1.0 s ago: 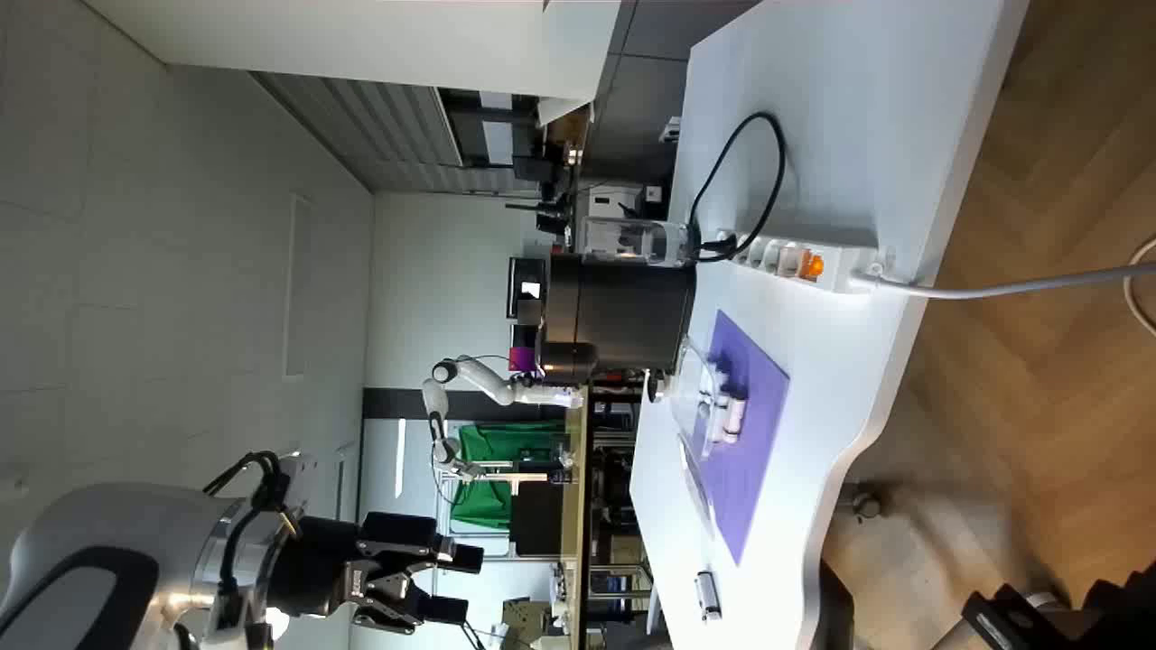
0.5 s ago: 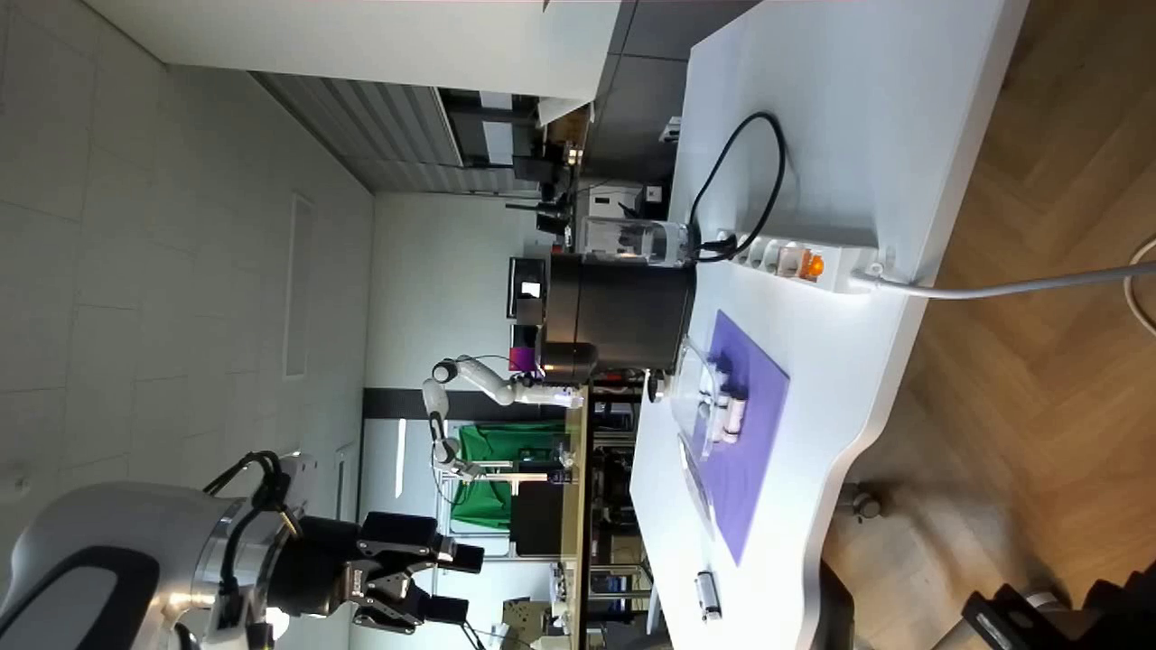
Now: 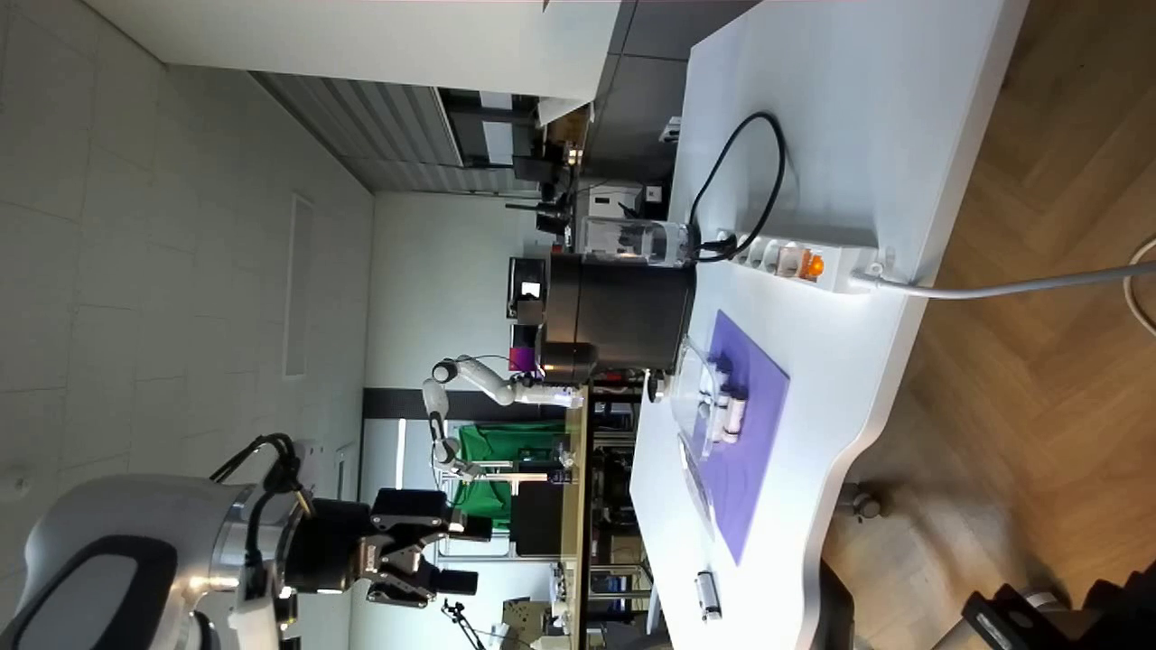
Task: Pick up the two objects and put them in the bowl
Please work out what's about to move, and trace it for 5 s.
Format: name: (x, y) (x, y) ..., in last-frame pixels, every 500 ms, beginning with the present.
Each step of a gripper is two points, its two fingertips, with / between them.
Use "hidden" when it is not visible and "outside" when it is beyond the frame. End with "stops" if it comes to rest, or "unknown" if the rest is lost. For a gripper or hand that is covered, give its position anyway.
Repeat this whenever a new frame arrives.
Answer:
small grey and black block: (708, 596) (708, 596) (708, 596) (708, 596) (708, 596) (708, 596) (708, 596) (708, 596) (708, 596) (694, 597) (679, 580)
black two-finger gripper: (491, 529)/(477, 583) (551, 471)/(543, 517) (607, 527)/(598, 565) (634, 581)/(625, 615) (638, 580)/(629, 615) (647, 577)/(636, 612) (674, 573)/(657, 604) (700, 585)/(681, 608) (714, 585)/(698, 605) (709, 589)/(696, 602) (697, 572)/(685, 584)

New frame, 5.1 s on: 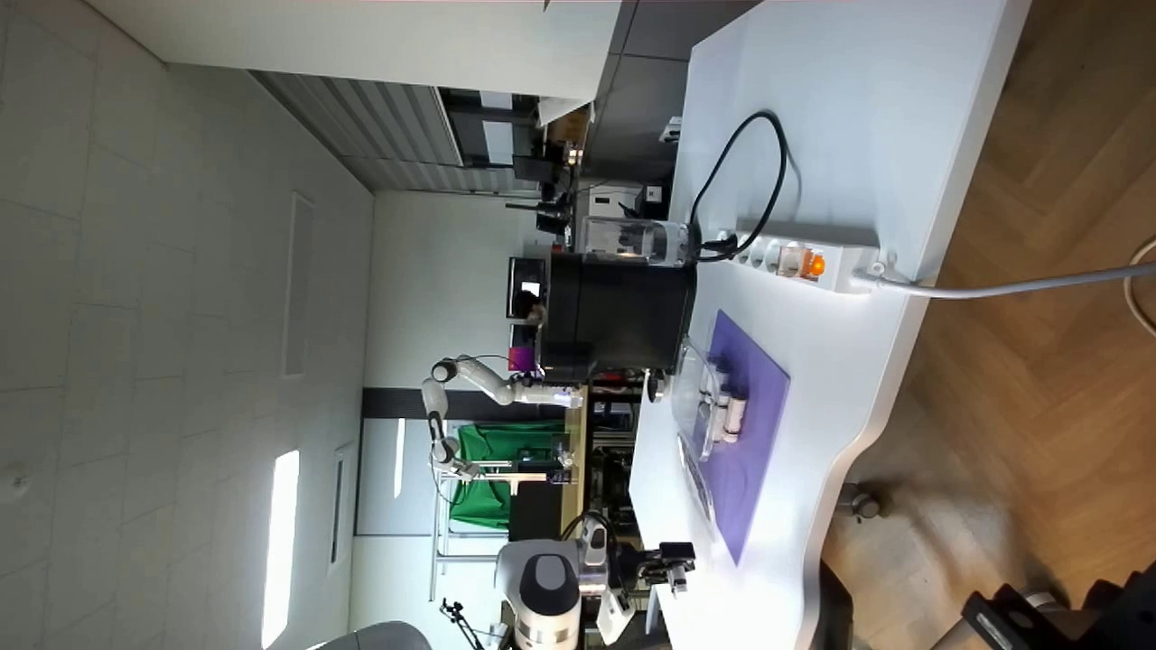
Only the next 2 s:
small grey and black block: (676, 572) (637, 522) (634, 468) (651, 422) (654, 403)
black two-finger gripper: (694, 565)/(681, 578) (654, 511)/(643, 527) (650, 459)/(639, 473) (667, 413)/(656, 427) (670, 396)/(659, 410)

